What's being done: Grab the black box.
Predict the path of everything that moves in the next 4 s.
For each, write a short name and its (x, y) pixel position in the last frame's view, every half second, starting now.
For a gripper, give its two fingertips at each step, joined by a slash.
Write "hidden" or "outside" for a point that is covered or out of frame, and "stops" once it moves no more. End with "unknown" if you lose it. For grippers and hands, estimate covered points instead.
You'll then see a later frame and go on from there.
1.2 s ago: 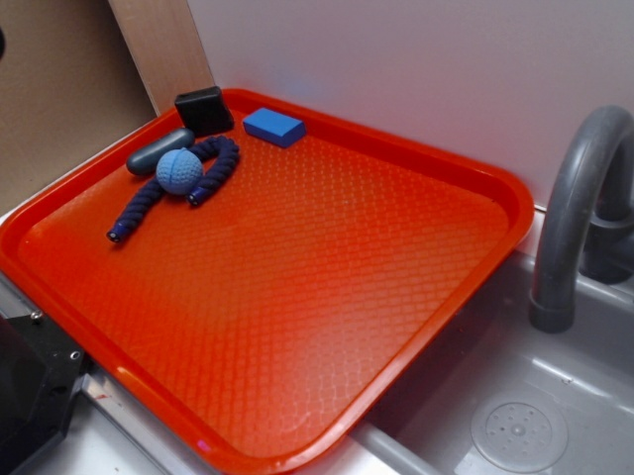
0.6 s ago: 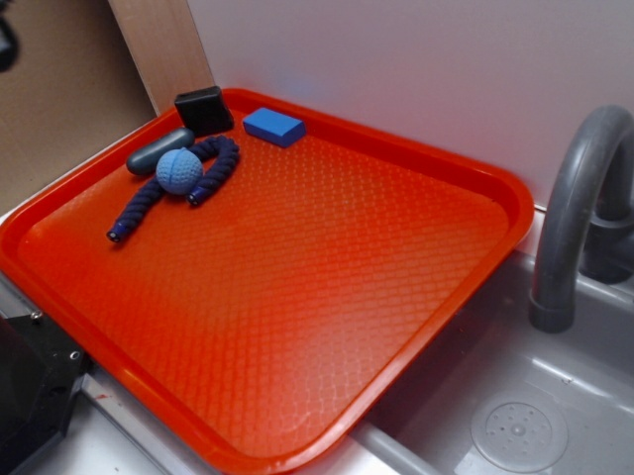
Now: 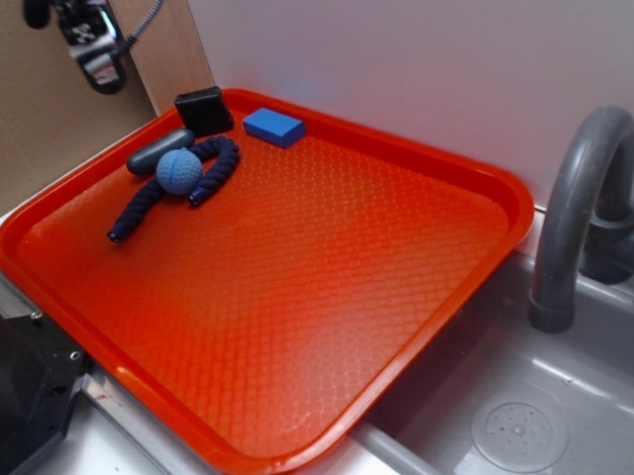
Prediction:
black box: (205, 111) (205, 111) (205, 111) (205, 111) (205, 111) (205, 111) (197, 109) (171, 88) (145, 36)
light blue ball: (179, 171) (179, 171) (179, 171) (179, 171) (179, 171) (178, 172) (172, 178) (158, 193) (135, 207)
robot's right gripper: (97, 43)/(106, 76) (149, 51)/(156, 90) (145, 55)/(150, 91) (161, 78)/(164, 112) (190, 78)/(193, 112) (200, 101)/(203, 134) (206, 119)/(210, 140) (178, 101)/(186, 120) (119, 3)/(151, 17)

